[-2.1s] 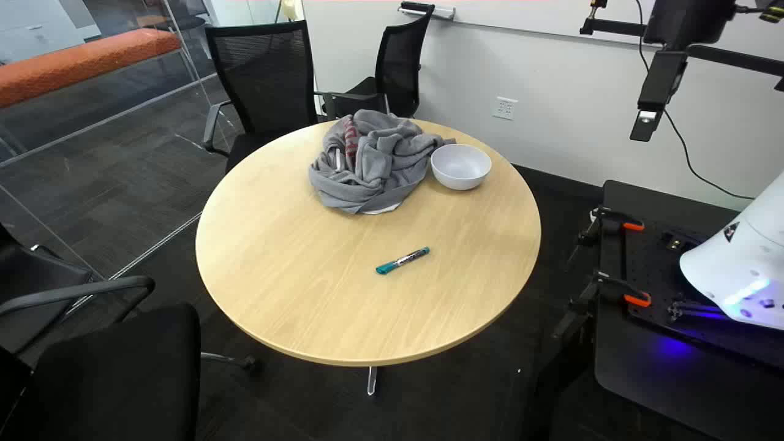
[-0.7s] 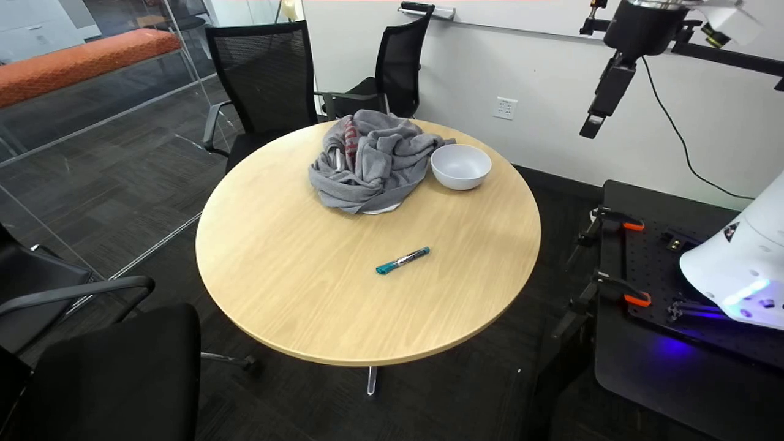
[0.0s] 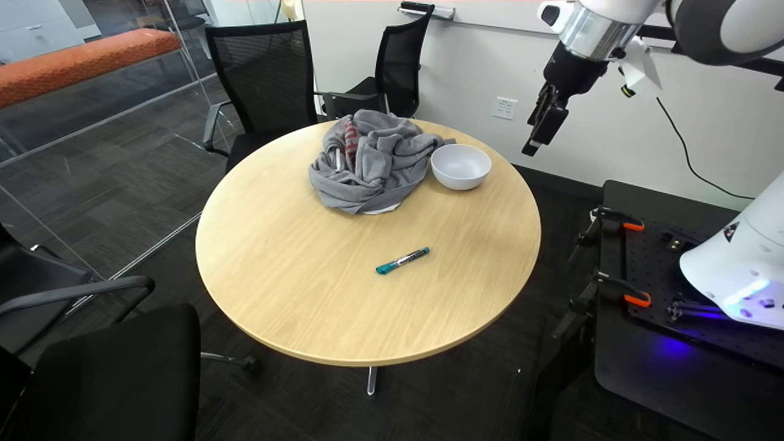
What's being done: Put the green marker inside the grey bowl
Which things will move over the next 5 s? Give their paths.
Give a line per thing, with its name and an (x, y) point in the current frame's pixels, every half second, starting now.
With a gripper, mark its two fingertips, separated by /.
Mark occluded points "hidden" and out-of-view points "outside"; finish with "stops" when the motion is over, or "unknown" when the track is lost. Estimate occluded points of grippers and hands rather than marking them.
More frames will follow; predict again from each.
gripper: (531, 124)/(527, 152) (510, 151)/(513, 180) (504, 159)/(509, 189) (500, 161)/(507, 192) (456, 176)/(469, 207) (420, 204)/(438, 234) (402, 220)/(422, 248) (398, 230)/(418, 257) (395, 238)/(416, 263) (394, 242)/(414, 266) (399, 252)/(409, 264)

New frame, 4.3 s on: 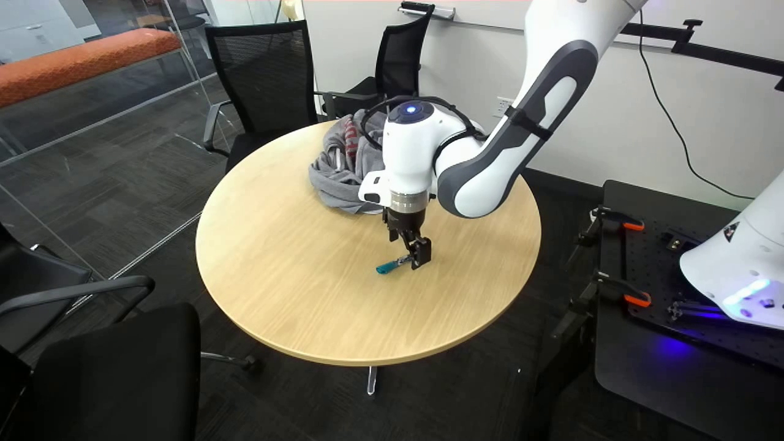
green marker: (403, 260) (403, 260) (403, 260) (407, 238) (414, 201) (454, 159) (470, 141) (474, 136) (479, 131) (475, 134) (468, 139)
gripper: (394, 240)/(415, 266) (397, 248)/(411, 266) (403, 257)/(407, 262) (400, 248)/(404, 253) (414, 198)/(417, 204) (454, 152)/(453, 157) (488, 129)/(486, 133) (490, 128)/(487, 132) (483, 128)/(479, 132) (474, 128)/(469, 131) (467, 134)/(462, 136)

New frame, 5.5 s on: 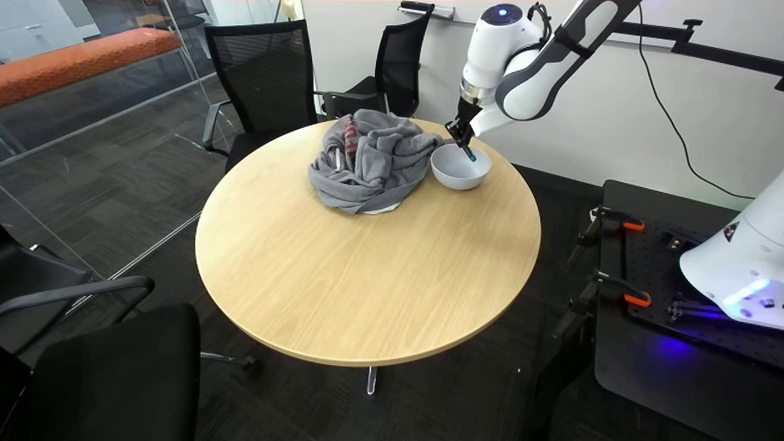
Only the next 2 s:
green marker: (462, 143) (457, 164) (456, 170) stops
gripper: (465, 142)/(460, 144) (467, 145)/(454, 150) (467, 127)/(440, 136) (464, 102)/(435, 111) (465, 102)/(436, 110)

